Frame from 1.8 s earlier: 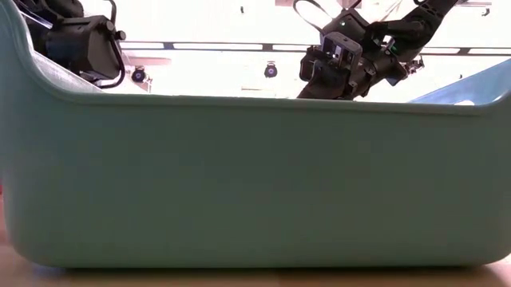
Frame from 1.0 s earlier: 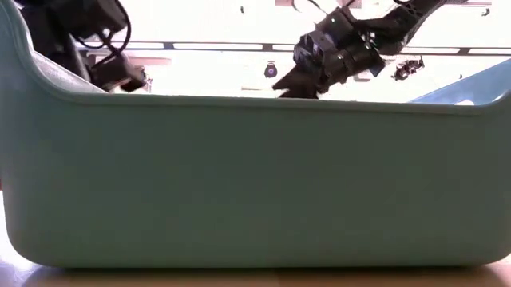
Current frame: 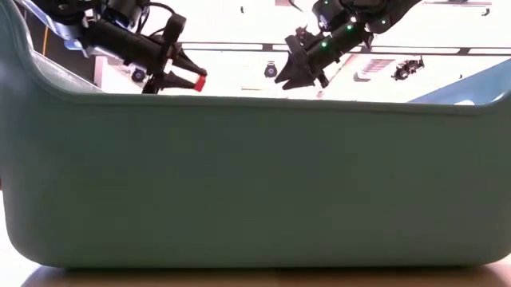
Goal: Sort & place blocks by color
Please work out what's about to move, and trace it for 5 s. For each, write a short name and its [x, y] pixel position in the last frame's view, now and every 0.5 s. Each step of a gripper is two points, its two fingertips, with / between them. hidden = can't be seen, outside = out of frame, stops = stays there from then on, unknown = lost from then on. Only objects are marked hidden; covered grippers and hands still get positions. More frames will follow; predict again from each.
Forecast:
flat red block: [200, 83] [212, 57] hidden hidden hidden hidden hidden hidden hidden hidden hidden
robot's left gripper: [202, 87]/[206, 79] [212, 61]/[215, 57] [232, 112]/[234, 109] [237, 142]/[239, 139] [240, 144]/[244, 141] [240, 141]/[248, 135] [248, 127]/[256, 120] [248, 124]/[255, 116] [258, 101]/[264, 90] [267, 89]/[276, 69] [280, 65]/[288, 35]
robot's right gripper: [275, 82]/[282, 88] [282, 86]/[291, 91] [285, 90]/[294, 95] [294, 102]/[305, 106] [306, 112]/[317, 115] [308, 115]/[320, 123] [334, 97]/[349, 106] [392, 74]/[411, 86] outside outside outside

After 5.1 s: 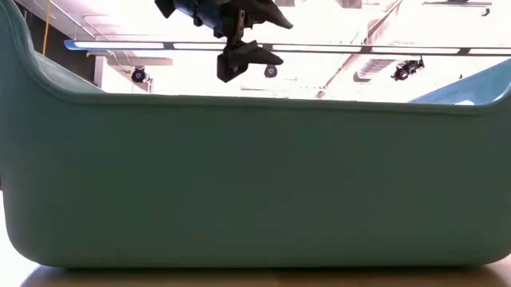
red cube: hidden hidden hidden hidden hidden [378, 107] [311, 93] [292, 96] [291, 104] hidden hidden
robot's left gripper: [281, 63]/[289, 32] [281, 54]/[291, 17] [281, 54]/[291, 17] [279, 71]/[290, 44] [270, 87]/[280, 69] [248, 85]/[255, 73] [229, 81]/[236, 73] [221, 89]/[227, 81] [220, 90]/[226, 82] [218, 91]/[224, 84] [216, 94]/[222, 86]
robot's right gripper: outside outside outside outside outside [409, 115]/[421, 123] [301, 97]/[310, 105] [281, 80]/[287, 86] [286, 100]/[292, 104] [284, 132]/[292, 136] [285, 130]/[302, 136]

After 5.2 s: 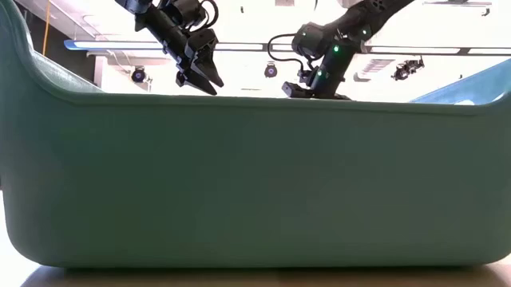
yellow-green cube: hidden hidden hidden hidden hidden hidden hidden hidden [316, 45] [318, 15] [333, 16]
robot's left gripper: [216, 94]/[222, 86] [216, 93]/[222, 86] [216, 93]/[222, 86] [217, 93]/[223, 85] [224, 86]/[230, 79] [223, 87]/[230, 79] [223, 87]/[229, 80] [223, 87]/[229, 80] [223, 87]/[230, 79] [226, 85]/[233, 73] [222, 22]/outside
robot's right gripper: [295, 126]/[312, 129] [317, 117]/[332, 115] [348, 128]/[362, 126] [359, 142]/[374, 142] [352, 161]/[367, 162] [356, 178]/[370, 177] [361, 176]/[367, 176] [341, 119]/[349, 121] [297, 41]/[302, 52] [306, 4]/[308, 22] [355, 26]/[348, 57]

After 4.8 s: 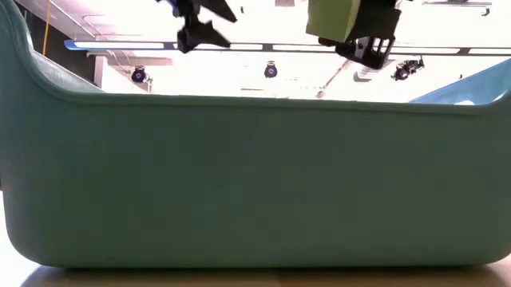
robot's left gripper: [231, 52]/[236, 31] outside outside outside [119, 40]/[98, 7] [101, 56]/[71, 26] [111, 70]/[84, 49] [124, 77]/[108, 62] stops
robot's right gripper: [328, 4]/[326, 31] [364, 46]/[355, 89] outside/[333, 53] outside/[263, 1] outside outside outside outside/[396, 2] [407, 49]/[403, 61] [401, 75]/[398, 85] [401, 76]/[398, 85]

